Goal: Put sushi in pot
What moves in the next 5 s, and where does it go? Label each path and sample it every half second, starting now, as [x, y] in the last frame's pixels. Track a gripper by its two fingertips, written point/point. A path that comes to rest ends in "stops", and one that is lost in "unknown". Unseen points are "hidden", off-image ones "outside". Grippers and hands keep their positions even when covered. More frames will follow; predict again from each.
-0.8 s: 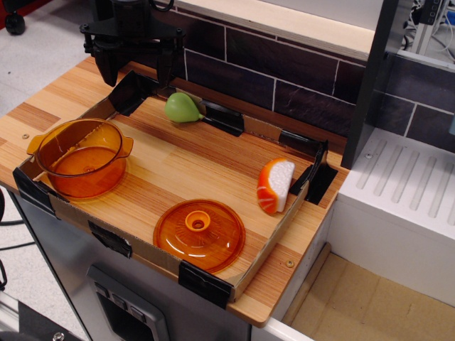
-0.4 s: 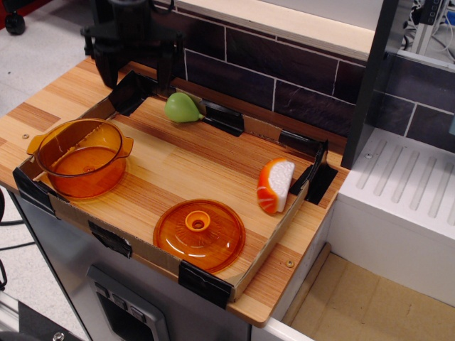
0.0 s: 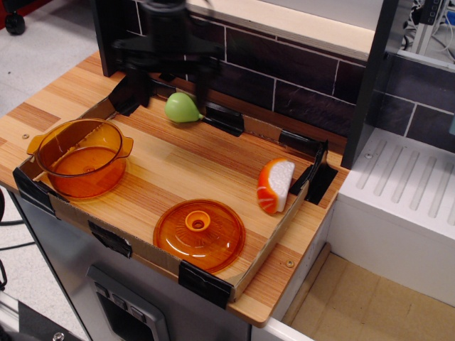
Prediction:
salmon sushi piece: [275, 185] [275, 185] [275, 185] [277, 185] [280, 185] [275, 184] [268, 180] [176, 118] [112, 123] [88, 153] [97, 158]
black robot gripper: [144, 107]/[200, 108] [171, 145]/[228, 150] [202, 162]/[261, 169] [224, 170]/[283, 177] [240, 171]/[299, 178] [245, 184]/[296, 191] [247, 184]/[291, 191] [154, 121]/[198, 126] [93, 125]/[134, 132] [66, 145]/[108, 154] [57, 131]/[111, 134]

